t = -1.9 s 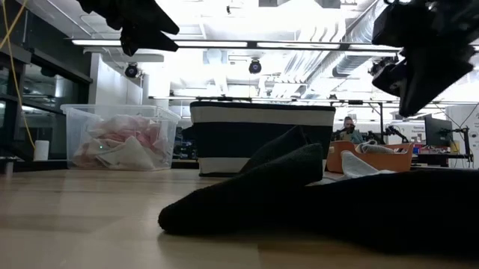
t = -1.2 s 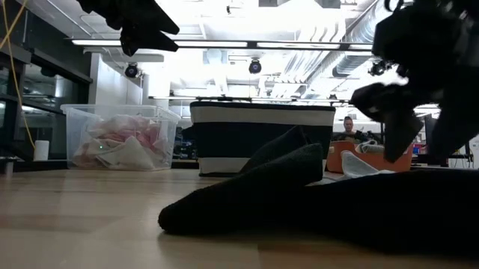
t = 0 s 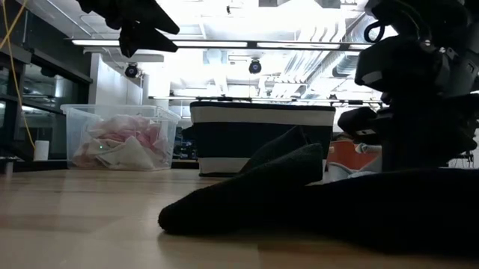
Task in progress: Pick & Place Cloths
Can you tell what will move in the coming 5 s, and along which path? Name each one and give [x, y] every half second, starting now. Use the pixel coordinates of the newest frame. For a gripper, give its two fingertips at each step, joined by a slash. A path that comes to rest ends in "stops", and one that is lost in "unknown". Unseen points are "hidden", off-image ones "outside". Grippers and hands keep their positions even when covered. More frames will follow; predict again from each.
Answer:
light grey sock: [376, 174] [385, 153] [366, 113] [348, 73] [378, 68] [379, 85] [362, 114] [361, 136] [365, 150] stops
robot's right gripper: [395, 203]/[394, 202] [395, 134]/[395, 134] [366, 47]/[366, 47] [357, 24]/[357, 24] [383, 17]/[383, 17] [383, 40]/[384, 39] [362, 78]/[362, 78] [363, 124]/[363, 124] [369, 149]/[369, 149] [368, 156]/[372, 156] [360, 152]/[376, 150]

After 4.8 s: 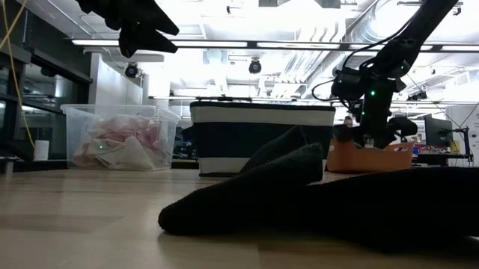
black sock: [329, 200] [329, 200] [329, 200] [329, 200] [329, 200] [329, 200] [329, 200] [327, 200] [322, 201] [323, 195] [322, 115]
robot's left gripper: [177, 49]/[178, 32] [177, 50]/[178, 34] [176, 52]/[177, 35] [192, 56]/[189, 44] [223, 69]/[211, 57] [256, 104]/[238, 98] [279, 149]/[257, 145] [280, 166]/[254, 160] [276, 166]/[258, 159] [270, 154]/[270, 154] [300, 61]/[300, 61]
robot's right gripper: [362, 155]/[374, 154] [357, 141]/[374, 141] [348, 125]/[364, 126] [342, 93]/[354, 97] [346, 73]/[355, 78] [349, 62]/[355, 68] [351, 56]/[355, 64] [350, 53]/[355, 62] [350, 53]/[354, 62] [349, 55]/[353, 64] [353, 20]/[351, 34]

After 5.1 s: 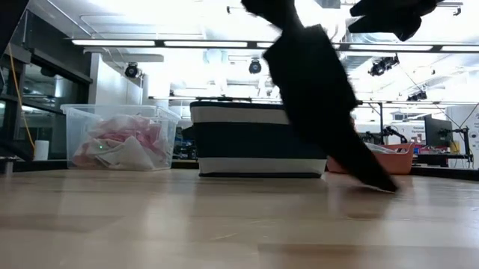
black sock: [322, 103] [322, 85] [323, 68] [320, 54] [328, 52] [341, 51] [355, 79] [351, 85] [350, 100] [356, 121] [363, 131]
robot's left gripper: [304, 47]/[304, 47] [306, 3]/[306, 3] [303, 5]/[303, 5] outside [306, 1]/[306, 3] [250, 5]/[252, 12] [210, 37]/[212, 43] [208, 54]/[212, 58] [199, 85]/[204, 85] [192, 109]/[195, 107] [196, 105]/[199, 103]
robot's right gripper: [351, 16]/[350, 31] [330, 5]/[333, 17] [306, 14]/[314, 26] [301, 26]/[309, 33] [307, 32]/[307, 32] [331, 27]/[331, 27] [345, 61]/[345, 61] [354, 94]/[354, 94] [340, 80]/[340, 80] [358, 112]/[358, 112] [365, 138]/[365, 138]

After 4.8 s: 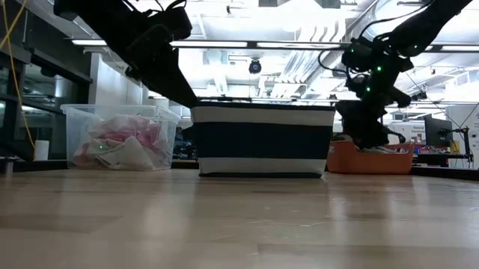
black sock: [362, 129] [364, 133] [367, 137] [368, 140] [367, 142] [367, 142] [365, 144] [365, 146] [365, 146] [367, 147] [370, 149]
robot's right gripper: [361, 126]/[361, 126] [364, 152]/[364, 152] [360, 150]/[363, 150] [356, 135]/[371, 136] [355, 125]/[367, 126] [374, 136]/[374, 136] [370, 160]/[370, 160] [369, 148]/[369, 148] [358, 126]/[358, 126] [353, 139]/[353, 139] [354, 154]/[354, 154]

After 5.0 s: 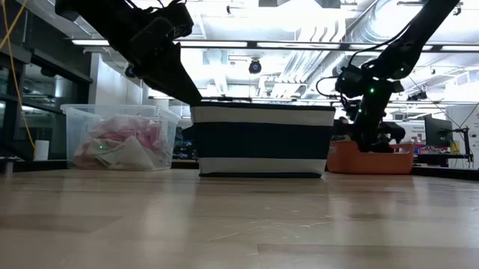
robot's left gripper: [197, 104]/[201, 101] [197, 92]/[200, 86] [194, 88]/[198, 82] [196, 81]/[199, 74] [179, 67]/[178, 57] [143, 93]/[138, 82] [135, 86]/[127, 77] [139, 90]/[130, 81] [136, 101]/[128, 93] [137, 75]/[127, 62] [130, 67]/[110, 51]
robot's right gripper: [354, 154]/[354, 154] [352, 135]/[352, 135] [346, 107]/[346, 107] [335, 79]/[335, 79] [344, 38]/[344, 38] [365, 57]/[365, 57] [368, 9]/[367, 9] [380, 25]/[380, 26] [388, 49]/[388, 49] stops

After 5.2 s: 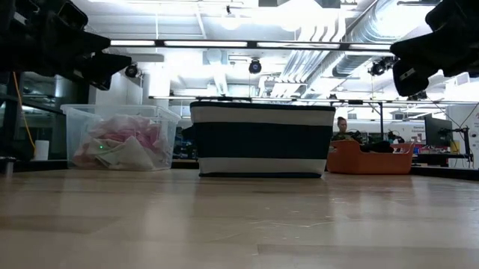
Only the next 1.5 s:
robot's left gripper: [127, 68]/[105, 51] [128, 77]/[108, 63] [122, 100]/[102, 88] [121, 103]/[101, 91]
robot's right gripper: [391, 51]/[391, 51] [380, 65]/[379, 65] stops

